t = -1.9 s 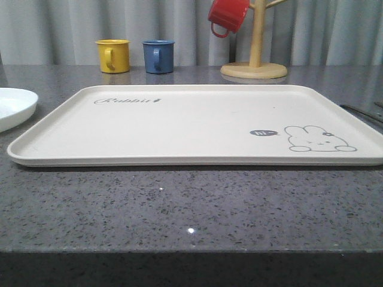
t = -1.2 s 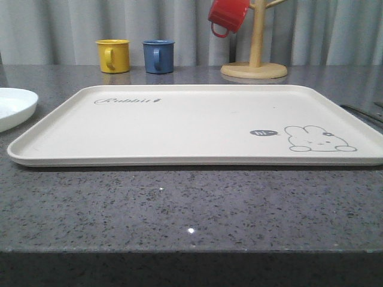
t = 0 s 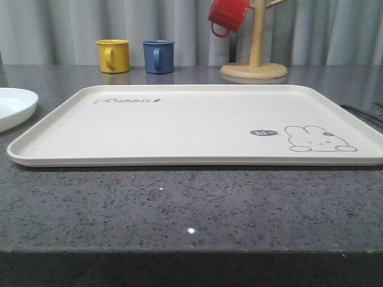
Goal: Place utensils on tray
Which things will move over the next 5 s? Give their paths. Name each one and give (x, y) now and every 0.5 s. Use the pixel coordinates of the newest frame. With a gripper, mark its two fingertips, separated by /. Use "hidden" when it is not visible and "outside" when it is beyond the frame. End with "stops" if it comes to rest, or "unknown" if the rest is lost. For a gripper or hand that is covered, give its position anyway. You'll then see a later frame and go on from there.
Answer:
white plate: (16, 108) (16, 108) (16, 108) (16, 108) (16, 108) (17, 104) (28, 65) (85, 67) (134, 111) (137, 119) (137, 119)
robot's left gripper: outside outside outside outside outside outside outside (19, 13)/(19, 12) (83, 91)/(84, 91) (75, 90)/(92, 87) outside

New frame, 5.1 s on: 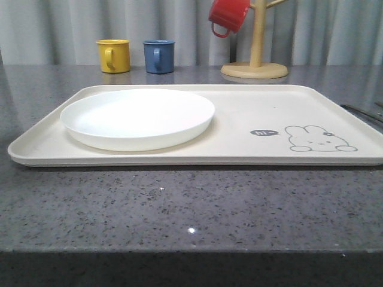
metal fork: (363, 113) (363, 113) (363, 113) (363, 113) (363, 113) (363, 113) (363, 113) (364, 92) (354, 73) (301, 102) (271, 122)
robot's right gripper: outside outside outside outside outside outside outside outside outside (290, 81)/(298, 81) (260, 115)/(267, 116)

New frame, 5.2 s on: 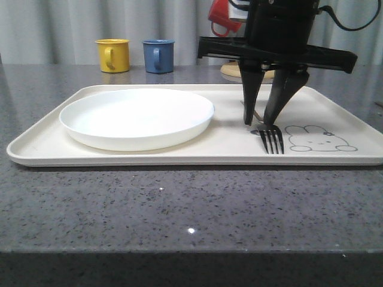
pair of metal chopsticks: (379, 104) (379, 104) (379, 104) (379, 104) (379, 104) (369, 92) (343, 95) (299, 119) (299, 127) stops
robot's right gripper: (254, 113)/(272, 116) (269, 63)/(296, 65) outside outside outside outside (353, 72)/(365, 74) (297, 112)/(310, 114) (295, 119)/(313, 123) (344, 61)/(377, 62) outside

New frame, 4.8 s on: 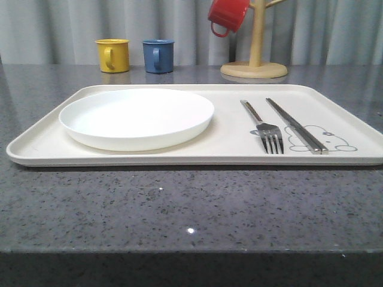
metal spoon: hidden hidden hidden hidden hidden hidden (352, 71) (347, 104) (340, 125) (336, 130) (336, 130)
robot's right gripper: outside outside outside outside outside outside (345, 51)/(353, 53) (329, 96)/(336, 97) (326, 117)/(334, 119) (315, 113)/(338, 118) (367, 1)/outside

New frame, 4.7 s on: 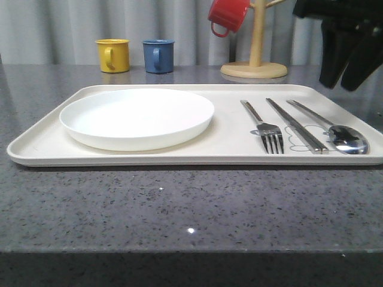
robot's right gripper: (328, 86)/(352, 90) outside outside outside outside outside outside outside outside outside outside

